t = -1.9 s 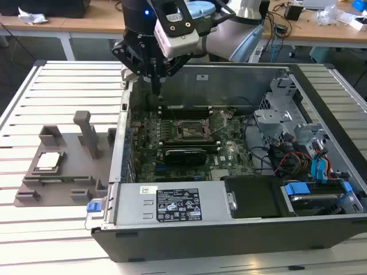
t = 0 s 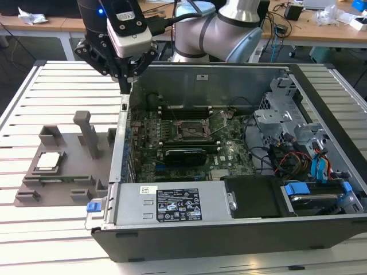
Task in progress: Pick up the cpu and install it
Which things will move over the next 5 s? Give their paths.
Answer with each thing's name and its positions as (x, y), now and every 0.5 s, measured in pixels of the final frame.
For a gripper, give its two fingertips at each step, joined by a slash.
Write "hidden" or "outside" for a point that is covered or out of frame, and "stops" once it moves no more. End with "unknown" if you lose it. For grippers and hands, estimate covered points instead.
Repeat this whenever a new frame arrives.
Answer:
gripper: (129, 93)/(129, 93) (123, 93)/(123, 93) (118, 93)/(118, 93) (112, 93)/(111, 93) (103, 93)/(103, 93) (97, 93)/(96, 93) (91, 93)/(90, 93) (83, 94)/(83, 93) (77, 94)/(76, 94) (69, 94)/(69, 94) (61, 94)/(61, 94)

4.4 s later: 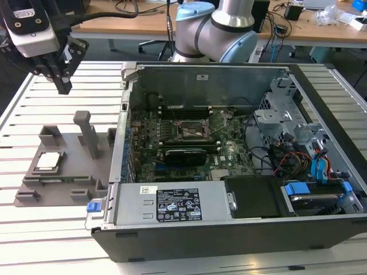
gripper: (71, 94)/(71, 94) (63, 94)/(63, 94) (56, 94)/(56, 94) (51, 94)/(51, 94) (47, 94)/(46, 94) (40, 94)/(40, 94) (35, 94)/(35, 94) (29, 94)/(29, 94) (24, 94)/(24, 94) (21, 94)/(20, 94) (16, 94)/(16, 94)

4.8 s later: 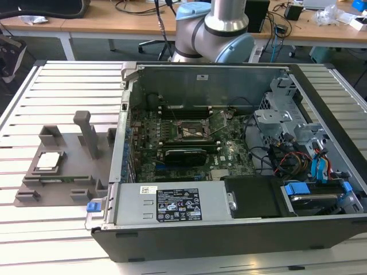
gripper: (18, 94)/(18, 94) (14, 94)/(13, 94) (13, 94)/(12, 94) (13, 94)/(12, 94) (12, 94)/(12, 94) (19, 94)/(5, 94) (24, 93)/outside (26, 93)/outside (25, 95)/outside (25, 96)/outside (27, 98)/outside

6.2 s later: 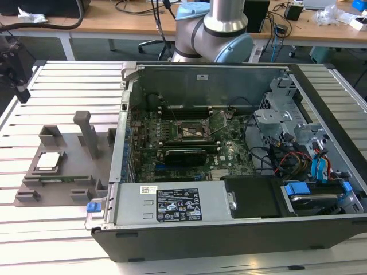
gripper: (29, 102)/outside (30, 104)/outside (31, 105)/outside (32, 106)/(0, 107) (32, 107)/(1, 108) (33, 108)/(2, 109) (33, 109)/(2, 109) (34, 109)/(3, 110) (34, 110)/(4, 111) (35, 112)/(5, 113) (36, 113)/(6, 114)

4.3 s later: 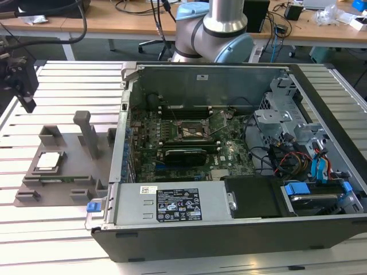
gripper: (35, 111)/(4, 112) (36, 113)/(5, 113) (36, 114)/(6, 115) (37, 115)/(7, 116) (38, 117)/(8, 117) (39, 118)/(9, 118) (39, 119)/(10, 119) (40, 120)/(11, 121) (40, 121)/(11, 121) stops

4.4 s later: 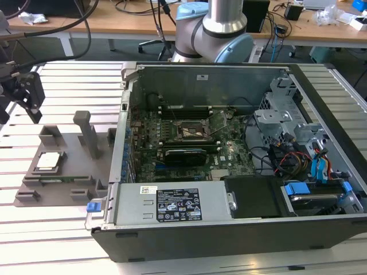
gripper: (41, 122)/(12, 123) (41, 123)/(13, 123) (42, 123)/(13, 124) (42, 124)/(13, 124) (42, 124)/(14, 125) (43, 125)/(14, 126) (43, 126)/(15, 127) (44, 127)/(16, 127) stops

